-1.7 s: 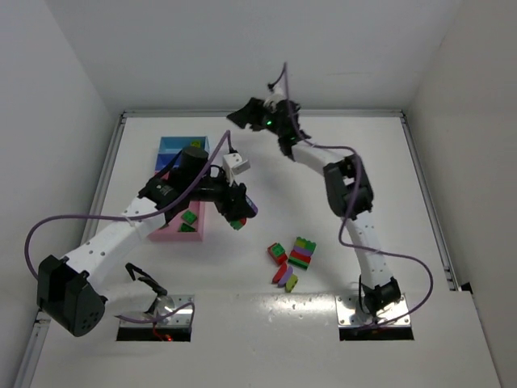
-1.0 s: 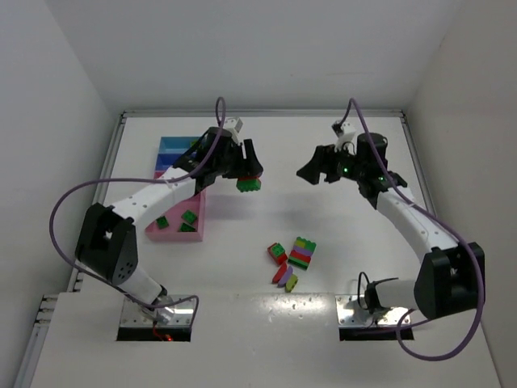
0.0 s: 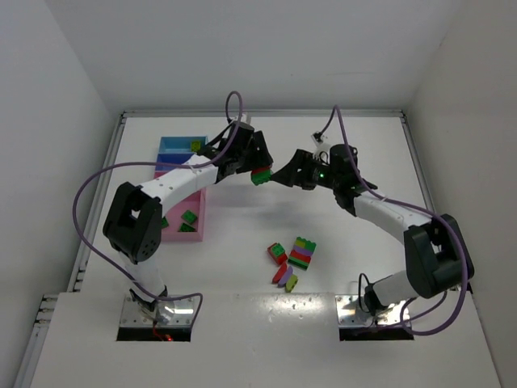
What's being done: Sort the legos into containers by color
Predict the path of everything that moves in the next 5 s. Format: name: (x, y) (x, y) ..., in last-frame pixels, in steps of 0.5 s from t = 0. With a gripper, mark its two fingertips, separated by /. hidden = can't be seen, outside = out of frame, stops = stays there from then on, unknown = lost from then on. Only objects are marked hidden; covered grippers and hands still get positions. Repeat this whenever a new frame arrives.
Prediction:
red curved lego brick: (260, 171) (261, 171) (262, 172) (264, 175) (267, 177) (272, 191) (280, 192) stops
green rectangular lego brick: (261, 177) (262, 178) (263, 179) (265, 182) (268, 184) (274, 197) (282, 199) stops
robot's left gripper: (254, 165)/(272, 160) (256, 166)/(273, 161) (259, 165)/(276, 160) (260, 170)/(276, 164) (260, 170)/(276, 164) (255, 164)/(271, 159) (197, 153)/(217, 151) (177, 167)/(196, 169) (181, 163)/(199, 166) (179, 159)/(197, 161) (184, 161)/(201, 164)
robot's right gripper: (271, 176)/(285, 179) (262, 172)/(276, 175) (261, 176)/(272, 178) (264, 176)/(273, 178) (266, 179)/(271, 179) (269, 193)/(273, 191) (278, 194)/(283, 192) stops

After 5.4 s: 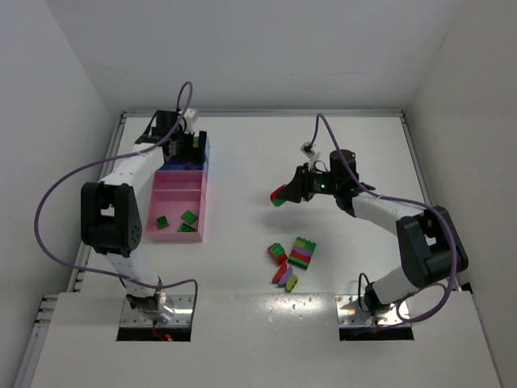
red curved lego brick: (278, 193) (273, 195) (264, 196) (261, 196) (259, 195) (259, 194) (261, 192) (256, 187) (229, 170) (194, 161) (191, 169)
green rectangular lego brick: (280, 200) (275, 203) (266, 204) (263, 205) (261, 205) (260, 204) (261, 202) (262, 204) (265, 210) stops
robot's left gripper: (181, 156)/(204, 160) (222, 166)/(232, 175) (247, 193)/(249, 200) (253, 197)/(254, 204) (256, 201)/(256, 205) (256, 200)/(256, 204) (258, 198)/(258, 202) (253, 193)/(254, 197) (228, 178)/(230, 181) (185, 169)/(193, 172) (179, 177)/(187, 180)
robot's right gripper: (276, 195)/(280, 192) (271, 200)/(273, 197) (262, 200)/(263, 195) (259, 199)/(260, 195) (256, 200)/(256, 196) (256, 200)/(256, 196) (257, 203)/(257, 199) (258, 203)/(259, 199) (263, 212)/(263, 208) stops

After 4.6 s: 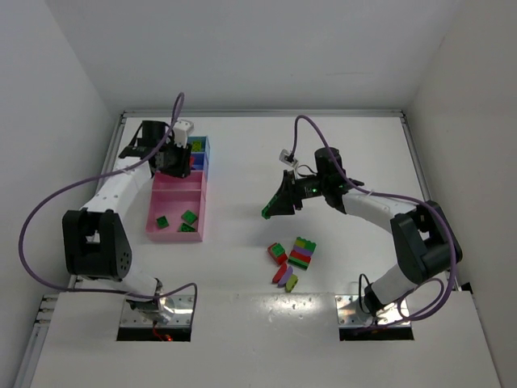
red curved lego brick: (191, 161) (191, 171) (191, 181) (191, 188) (191, 188) hidden hidden (191, 188) hidden (191, 188) (191, 188)
green rectangular lego brick: (267, 211) (267, 211) (267, 211) (249, 204) (207, 198) (192, 211) hidden (190, 216) (190, 216) hidden hidden
green square lego brick: (189, 217) (189, 217) (189, 218) (189, 218) (189, 218) (190, 220) (193, 228) stops
robot's left gripper: (181, 170)/(190, 172) (178, 178)/(186, 181) (177, 180)/(187, 186) (163, 160)/(184, 168) (121, 143)/(150, 142) (108, 156)/(137, 150) (108, 161)/(135, 154) (138, 167)/(162, 172) (232, 203)/(237, 224) (277, 218)/(271, 239) (277, 238)/(267, 255)
robot's right gripper: (265, 212)/(265, 208) (265, 213)/(266, 208) (265, 213)/(266, 208) (259, 207)/(259, 203) (195, 195)/(197, 188) (192, 215)/(194, 208) (180, 220)/(185, 203) (234, 189)/(244, 175) (328, 184)/(345, 176) (357, 189)/(376, 186) (359, 190)/(376, 188)

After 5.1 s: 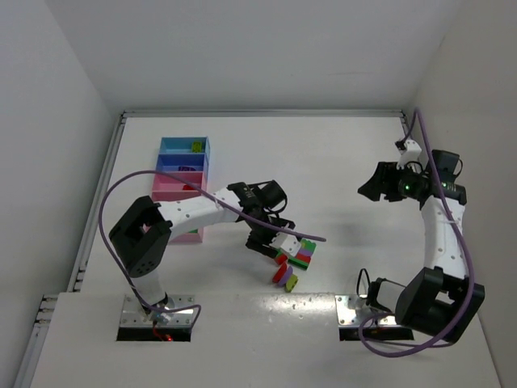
small green square lego brick: (276, 250) hidden hidden hidden hidden hidden hidden (263, 201) hidden hidden (257, 174)
red oval lego brick: (277, 255) hidden hidden (274, 259) (272, 253) hidden (264, 207) (264, 205) (264, 206) (264, 198) (263, 182)
robot's left gripper: (277, 239)/(266, 255) (281, 244)/(269, 259) (284, 246)/(273, 259) (284, 248)/(276, 257) (280, 247)/(274, 255) (261, 205)/(261, 214) (264, 197)/(266, 205) (265, 187)/(268, 202) (266, 201)/(267, 208) (260, 181)/(263, 188) (258, 172)/(258, 175)
robot's right gripper: (359, 190)/(376, 188) (359, 189)/(375, 188) (360, 189)/(375, 189) (359, 190)/(375, 189) (359, 190)/(374, 189) (358, 189)/(373, 189) (358, 189)/(373, 189) (358, 189)/(373, 189) (358, 189)/(373, 189) (327, 194)/(336, 190) (280, 183)/(280, 178)

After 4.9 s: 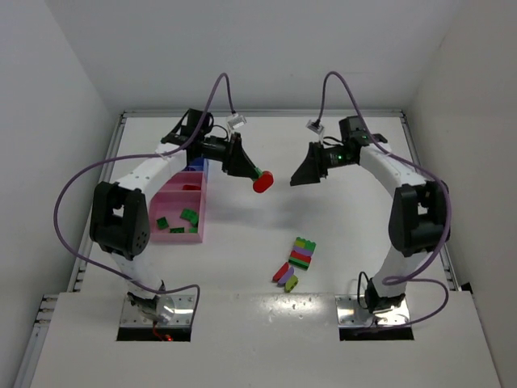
small green square lego brick: (257, 174) (256, 174) (251, 176) hidden (161, 220) (161, 219) (161, 219) (161, 219) (161, 219) hidden hidden
red oval lego brick: (263, 182) (261, 184) (259, 186) (248, 174) (219, 156) (196, 168) (183, 177) (176, 185) hidden (170, 187) (170, 187)
robot's left gripper: (258, 172)/(258, 175) (258, 173)/(258, 176) (209, 154)/(211, 157) (162, 214)/(167, 219) (160, 216)/(171, 225) (145, 177)/(158, 185) (138, 178)/(150, 185) (141, 178)/(154, 186) (226, 199)/(228, 219) (288, 225)/(281, 246) (307, 240)/(298, 266)
robot's right gripper: (290, 183)/(291, 179) (262, 187)/(262, 184) (264, 196)/(264, 193) (252, 173)/(255, 168) (217, 161)/(222, 157) (195, 169)/(199, 165) (184, 183)/(188, 178) (185, 178)/(195, 167) (307, 123)/(324, 113) (364, 184)/(385, 182) (372, 190)/(392, 190)

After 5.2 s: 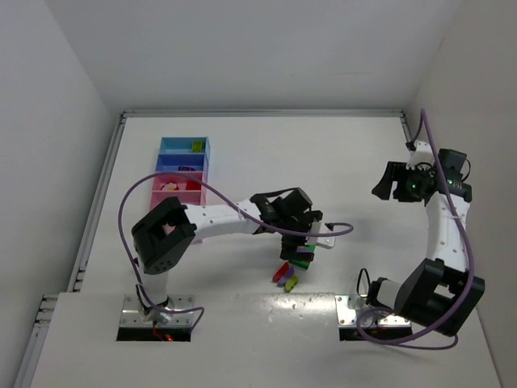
green, purple and red lego stack: (302, 253) (302, 253) (303, 244) (282, 206) (277, 194) (281, 197) stops
robot's left gripper: (308, 234)/(302, 261) (309, 240)/(302, 266) (307, 240)/(303, 262) (269, 190)/(287, 200) (267, 190)/(289, 189) (271, 187)/(295, 193) (279, 173)/(294, 193) (268, 182)/(266, 208) (275, 179)/(270, 204) (283, 174)/(279, 198) (283, 182)/(278, 205)
robot's right gripper: (374, 191)/(393, 192) (376, 194)/(394, 196) (378, 196)/(396, 199) (376, 197)/(392, 200) (375, 196)/(391, 199) (372, 195)/(388, 199) (369, 195)/(385, 199) (363, 198)/(378, 200) stops

